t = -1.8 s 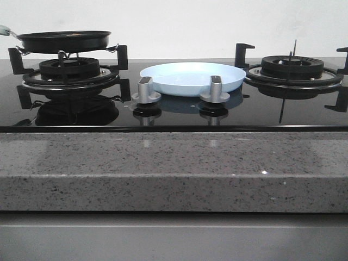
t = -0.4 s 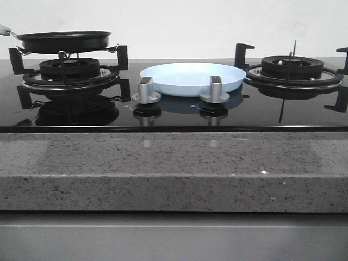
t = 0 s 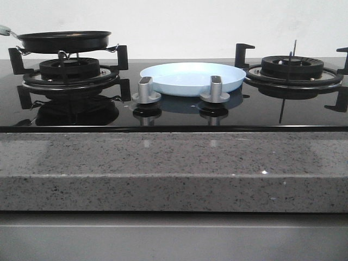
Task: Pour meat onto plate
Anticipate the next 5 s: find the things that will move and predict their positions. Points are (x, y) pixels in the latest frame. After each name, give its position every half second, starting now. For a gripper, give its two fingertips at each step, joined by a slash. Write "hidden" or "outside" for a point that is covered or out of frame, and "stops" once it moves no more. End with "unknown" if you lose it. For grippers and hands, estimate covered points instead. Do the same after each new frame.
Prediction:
light blue plate: (192, 78) (192, 78) (192, 78) (192, 78) (192, 78) (192, 78) (192, 78) (192, 78) (189, 78) (187, 52) (175, 25)
robot's right gripper: outside outside outside outside outside (316, 15)/outside (234, 42)/(266, 44) (221, 71)/(240, 71) (228, 73)/(231, 73) (227, 39)/(228, 39) outside

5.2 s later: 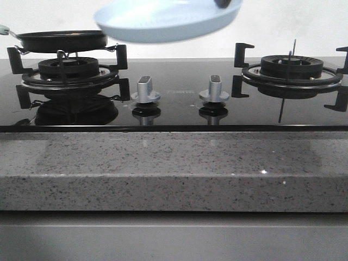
light blue plate: (169, 16) (181, 72) stops
black frying pan: (63, 41) (63, 41) (63, 41) (63, 41) (63, 41) (63, 41) (65, 40) (72, 14) hidden (139, 1) (160, 3)
brown meat slices: (70, 37) (70, 37) (70, 37) (70, 37) (70, 37) (70, 37) (71, 36) (72, 11) hidden (148, 2) (164, 24)
robot's right gripper: (223, 4)/(225, 5) (237, 53)/(239, 53) stops

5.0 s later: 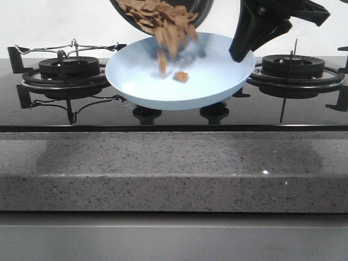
black frying pan: (160, 3) hidden hidden hidden (66, 37) (66, 40) stops
brown meat slices: (164, 24) (165, 45) (165, 66) (166, 82) (166, 82) (166, 82) (166, 82) (166, 82) (166, 82) (166, 82) (165, 79)

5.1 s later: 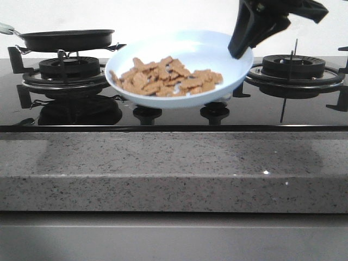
light blue plate: (179, 69) (192, 35) (186, 74) (184, 77) stops
brown meat slices: (165, 78) (179, 41) (173, 77) stops
robot's right gripper: (236, 50)/(238, 50) (238, 28)/(239, 29) (229, 64)/(232, 64) (235, 36)/(244, 39) (245, 16)/(245, 16) outside outside outside stops

